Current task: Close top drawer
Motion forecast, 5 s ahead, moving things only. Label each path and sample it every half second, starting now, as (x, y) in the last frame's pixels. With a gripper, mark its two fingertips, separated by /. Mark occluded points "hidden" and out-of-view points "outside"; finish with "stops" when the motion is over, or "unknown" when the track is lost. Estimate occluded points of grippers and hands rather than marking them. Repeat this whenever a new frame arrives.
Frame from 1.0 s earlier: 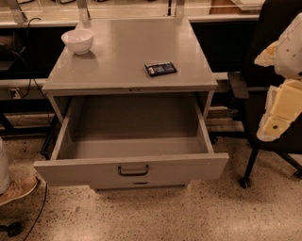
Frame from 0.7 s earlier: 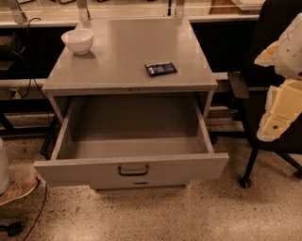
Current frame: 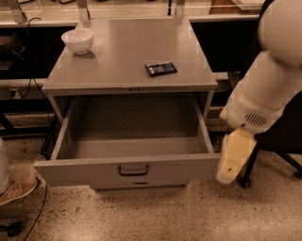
grey drawer with black handle: (133, 139) (133, 139) (133, 139) (133, 139) (133, 139) (133, 138) (133, 134) (133, 129) (133, 129) (133, 125) (133, 120)
yellow-fingered robot gripper: (225, 180)/(221, 116) (214, 185)/(211, 145) (204, 189)/(202, 173) (202, 187)/(200, 183) (197, 190)/(196, 186) (189, 187)/(187, 183) (187, 179)/(186, 176) (188, 173)/(186, 169) (188, 172)/(186, 169) (187, 159)/(186, 156) (187, 151)/(185, 147)

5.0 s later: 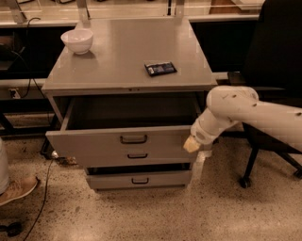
grey drawer with black handle: (133, 120) (133, 112) (133, 110) stops
yellow-fingered robot gripper: (187, 151)/(185, 147) (189, 137)/(187, 134) (191, 129)/(189, 125) (193, 125)/(191, 121) (193, 122)/(191, 118) (192, 122)/(190, 118) (192, 122)/(190, 118) (192, 122)/(190, 118) (192, 122)/(190, 118) (192, 122)/(190, 118) (188, 125)/(186, 121)

